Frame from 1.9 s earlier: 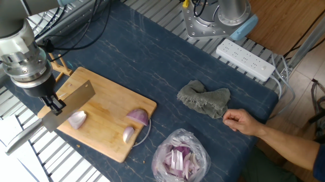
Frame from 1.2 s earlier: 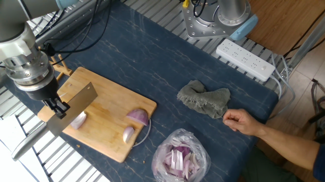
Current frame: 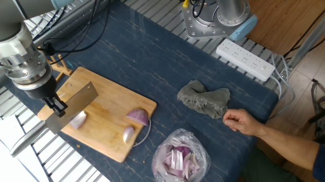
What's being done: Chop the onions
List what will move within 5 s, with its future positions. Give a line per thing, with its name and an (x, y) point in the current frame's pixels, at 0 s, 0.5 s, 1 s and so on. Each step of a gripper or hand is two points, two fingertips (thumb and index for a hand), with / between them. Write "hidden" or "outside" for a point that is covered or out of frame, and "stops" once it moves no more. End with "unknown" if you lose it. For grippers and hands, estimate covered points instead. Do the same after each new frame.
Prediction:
steel cleaver: (60, 114) (60, 115) (60, 117) (60, 117) (61, 119) (63, 121) (64, 122) (63, 119) (61, 112) (58, 113) (57, 119)
gripper: (61, 115)/(61, 114) (61, 115)/(61, 115) (61, 117)/(61, 116) (61, 118)/(61, 118) (61, 119)/(61, 119) (61, 121)/(61, 121) (62, 125)/(62, 125) (64, 120)/(64, 119) (63, 111)/(63, 111) (58, 113)/(58, 113) (57, 118)/(57, 118)

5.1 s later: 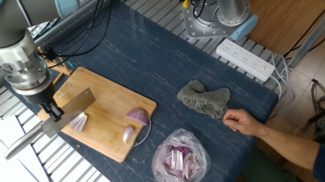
steel cleaver: (56, 120) (56, 119) (55, 116) (56, 115) (57, 116) (58, 117) (59, 117) (58, 119) (59, 121) (60, 122) (62, 123)
gripper: (57, 119)/(57, 119) (56, 118)/(56, 118) (56, 116)/(55, 115) (57, 115)/(57, 115) (59, 116)/(59, 116) (60, 117)/(60, 117) (60, 117)/(59, 117) (59, 119)/(59, 119) (60, 123)/(60, 122) (63, 127)/(62, 126) (70, 124)/(70, 124)

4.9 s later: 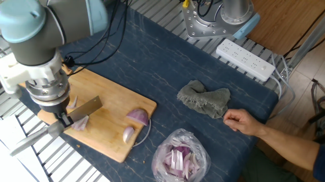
steel cleaver: (60, 123) (67, 123) (65, 118) (63, 116) (64, 117) (64, 118) (65, 117) (66, 116) (67, 116) stops
pale red onion wedge: (79, 121) (87, 123) stops
gripper: (67, 127)/(67, 126) (71, 123)/(70, 123) (66, 116)/(65, 116) (63, 116)/(63, 115) (64, 115)/(64, 115) (64, 118)/(64, 117) (65, 118)/(65, 118) (66, 116)/(66, 116) (67, 116)/(67, 116) stops

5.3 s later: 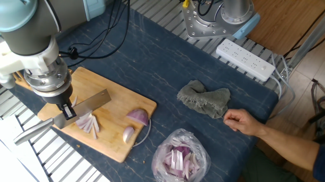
steel cleaver: (68, 115) (68, 116) (69, 117) (69, 119) (66, 122) (61, 116) (58, 103) (51, 98) (45, 96) (38, 93) (34, 92)
pale red onion wedge: (87, 122) (87, 122) (87, 122) (87, 122) (84, 124) (79, 127) (78, 128) (78, 128) (78, 128) (78, 128) (81, 127)
gripper: (69, 115)/(69, 114) (70, 115)/(70, 115) (70, 117)/(70, 117) (70, 119)/(70, 119) (66, 124)/(66, 124) (64, 116)/(64, 116) (63, 101)/(63, 101) (53, 97)/(53, 97) (47, 94)/(47, 94) (39, 92)/(39, 92) (33, 90)/(33, 90)

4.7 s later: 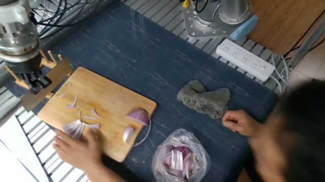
steel cleaver: (36, 93) (33, 92) (31, 92) (29, 92) stops
pale red onion wedge: (78, 128) (83, 127) (88, 125) (93, 125) (95, 127) (98, 128) (99, 127) (99, 124) (99, 121) (102, 117) (103, 115)
hand on the left: (90, 131)/(56, 131) (94, 129)/(66, 128) (98, 128)/(75, 124) (101, 127)/(83, 123) (100, 126)/(86, 126) (99, 128)/(87, 127) (99, 126)/(88, 126) (99, 123)/(88, 124) (94, 121)/(88, 124) (98, 120)/(93, 118) (99, 119)/(96, 115)
hand on the right: (223, 123)/(223, 119) outside outside outside outside outside outside (208, 119)/(206, 115) (134, 106)/(129, 99) (117, 109)/(108, 104) (107, 111)/(95, 107)
gripper: (36, 91)/(36, 91) (32, 90)/(32, 90) (31, 90)/(31, 90) stops

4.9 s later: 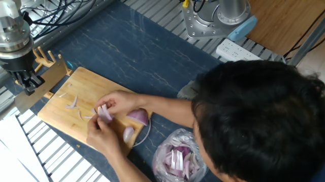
pale red onion wedge: (104, 114) (101, 116) (101, 116) (102, 117) (102, 118) (106, 118) (108, 118) (109, 120) stops
hand on the left: (100, 119)/(96, 115) (97, 121)/(92, 116) (96, 120)/(92, 114) (90, 124)/(86, 119) (84, 129)/(79, 125) (90, 128)/(86, 123) (102, 121)/(96, 117) (106, 116)/(99, 116) (102, 116)/(97, 115) (106, 123)/(97, 120) (108, 122)/(99, 120)
hand on the right: (108, 111)/(95, 108) (106, 110)/(94, 104) (105, 110)/(94, 103) (106, 104)/(99, 99) (108, 105)/(105, 101) (113, 117)/(104, 107) (112, 112)/(106, 105) (110, 113)/(105, 108) (110, 109)/(106, 106) (111, 105)/(108, 103) (112, 111)/(107, 107)
gripper: (30, 92)/(30, 92) (30, 92)/(29, 92) (30, 93)/(29, 92) (30, 92)/(30, 92) (30, 92)/(30, 92) (30, 92)/(29, 92) (30, 92)/(29, 92) (29, 92)/(29, 92) (29, 91)/(29, 91) (28, 88)/(28, 88) (30, 85)/(30, 84)

